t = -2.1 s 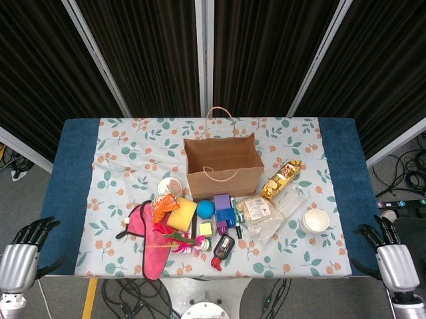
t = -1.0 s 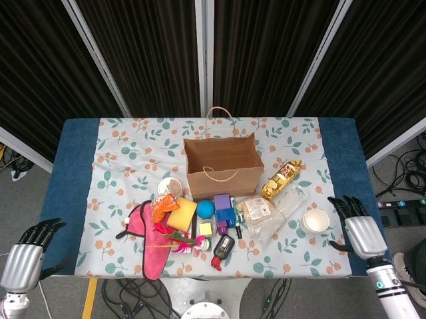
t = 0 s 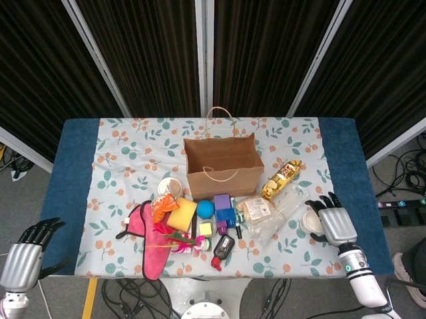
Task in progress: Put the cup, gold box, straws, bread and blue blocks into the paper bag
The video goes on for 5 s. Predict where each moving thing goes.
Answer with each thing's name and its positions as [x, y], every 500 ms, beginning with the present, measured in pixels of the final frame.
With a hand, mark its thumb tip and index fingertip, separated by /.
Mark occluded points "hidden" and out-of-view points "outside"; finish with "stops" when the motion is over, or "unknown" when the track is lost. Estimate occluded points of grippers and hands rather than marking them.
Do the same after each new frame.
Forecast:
white paper cup: [314, 221] [319, 214] [314, 173] [278, 153] [246, 157] [227, 164] [221, 171] stops
right robot hand: [311, 234]/[305, 203] [317, 225]/[314, 199] [310, 188]/[312, 157] [276, 168]/[276, 137] [251, 166]/[252, 129] [243, 163]/[248, 114] [293, 172]/[296, 126] [315, 189]/[309, 155] [297, 183]/[283, 157] [284, 181]/[272, 159] [282, 184]/[271, 164]

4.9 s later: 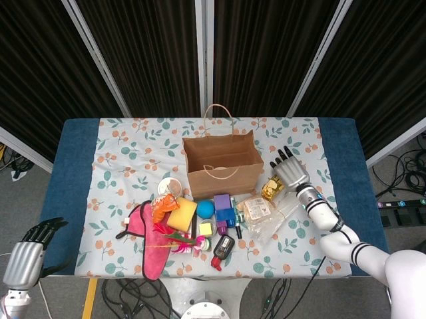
gold foil snack pack: [282, 179] [283, 179] [291, 169] [306, 140] [275, 131] [251, 121] [249, 116] [238, 142] [220, 162] [216, 166] [216, 166]
left robot hand: [71, 258]/[68, 223] [72, 258]/[68, 223] [74, 259]/[71, 224] [78, 260]/[74, 225] [77, 260]/[73, 225] [75, 259]/[71, 225] [71, 258]/[68, 223] [71, 258]/[67, 223] [71, 258]/[68, 223] [76, 259]/[73, 225] [79, 261]/[76, 227]
right robot hand: [282, 184]/[270, 163] [284, 185]/[275, 166] [295, 178]/[284, 152] [311, 152]/[305, 122] [284, 145]/[265, 110] [262, 129]/[238, 108] [260, 122]/[240, 90] [262, 129]/[235, 100] [262, 123]/[224, 106] [311, 155]/[296, 116] [324, 204]/[313, 165]

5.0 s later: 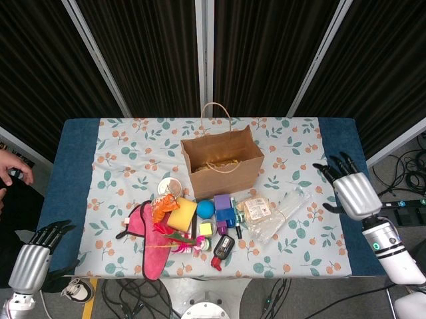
bundle of clear wrapped straws: [280, 215] [280, 215] [280, 215] [281, 213] [285, 209] [301, 193] [305, 143] [281, 117] [249, 137] [227, 161] [217, 167]
right robot hand: [324, 204]/[313, 165] [302, 231]/[284, 199] [294, 223]/[277, 193] [288, 217]/[280, 201] [294, 211]/[288, 199] [315, 194]/[311, 177] [309, 156]/[300, 134] [281, 138]/[263, 111] [257, 140]/[234, 116] [263, 141]/[238, 105] [290, 159]/[278, 113]
human hand on the left: [10, 184]/[29, 183] [13, 190]/[23, 199] [14, 189]/[19, 184] [13, 120]/[32, 133] [17, 158]/[24, 170] [19, 160]/[25, 172] [10, 91]/[24, 103] [16, 121]/[26, 137] [13, 121]/[25, 138] [11, 121]/[25, 137] outside

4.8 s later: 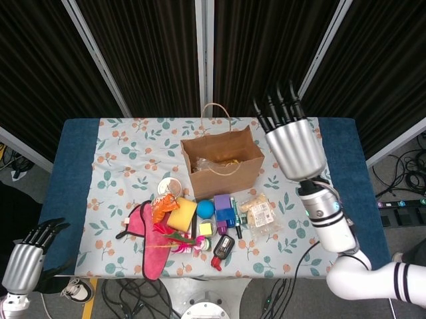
bread in clear labelled wrapper: [260, 215] [260, 215] [260, 215] [260, 215] [259, 216] [259, 218] [266, 219] [293, 187] [292, 153] [244, 134] [216, 143]
right robot hand: [273, 144]/[254, 100] [316, 180]/[314, 133] [304, 213]/[301, 168] [274, 232]/[264, 190] [262, 232]/[252, 192] [261, 230]/[252, 199] [266, 224]/[261, 204] [293, 197]/[292, 171] [294, 168]/[291, 140] [249, 150]/[238, 126] [225, 154]/[206, 129]
human hand on the left: outside [69, 164]/[77, 138] [56, 155]/[84, 133] [30, 139]/[61, 126] [9, 128]/[17, 122] outside outside outside outside outside outside

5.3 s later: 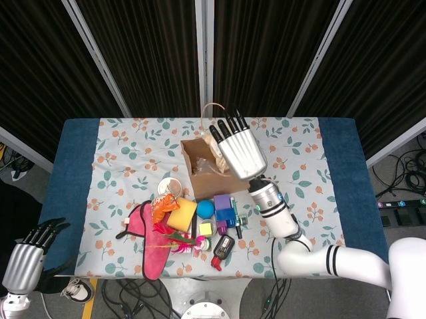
bread in clear labelled wrapper: [222, 152] [232, 159] stops
blue and purple toy blocks: [225, 220] [225, 220] [225, 220] [225, 220] [225, 220] [225, 220] [225, 220] [225, 220] [224, 220] [225, 219] [214, 212]
right robot hand: [231, 157]/[210, 126] [245, 152]/[226, 110] [295, 162]/[293, 119] [297, 230]/[290, 196] [266, 239]/[253, 207] [242, 233]/[226, 201] [234, 232]/[218, 202] [230, 227]/[219, 205] [229, 225]/[220, 208] [230, 225]/[222, 209] [221, 221]/[213, 204]
human hand on the left: outside outside outside outside outside [26, 81]/[59, 99] [17, 75]/[48, 92] outside [1, 287]/[32, 289] [0, 261]/[3, 271] outside

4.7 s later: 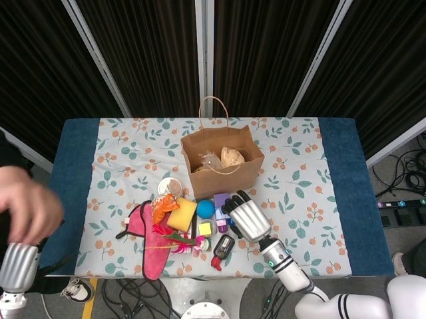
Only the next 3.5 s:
blue and purple toy blocks: [224, 219] [206, 207] [206, 157] [220, 138] [227, 144] [230, 156] stops
left robot hand: [69, 257]/[65, 221] [71, 257]/[67, 222] [71, 257]/[67, 222] [71, 257]/[67, 222] [71, 257]/[67, 223] [72, 257]/[68, 223] [74, 258]/[71, 223] [76, 259]/[73, 224]
right robot hand: [230, 225]/[222, 209] [215, 219]/[207, 201] [215, 173]/[208, 153] [227, 153]/[221, 131] [232, 152]/[222, 121] [238, 152]/[228, 112] [291, 178]/[289, 137] [339, 209]/[344, 168]
human hand on the left: [0, 216]/[13, 242] outside [0, 242]/[3, 234] [11, 242]/[24, 231] [15, 234]/[25, 225] [16, 237]/[27, 228] [11, 235]/[23, 227] [6, 227]/[15, 221]

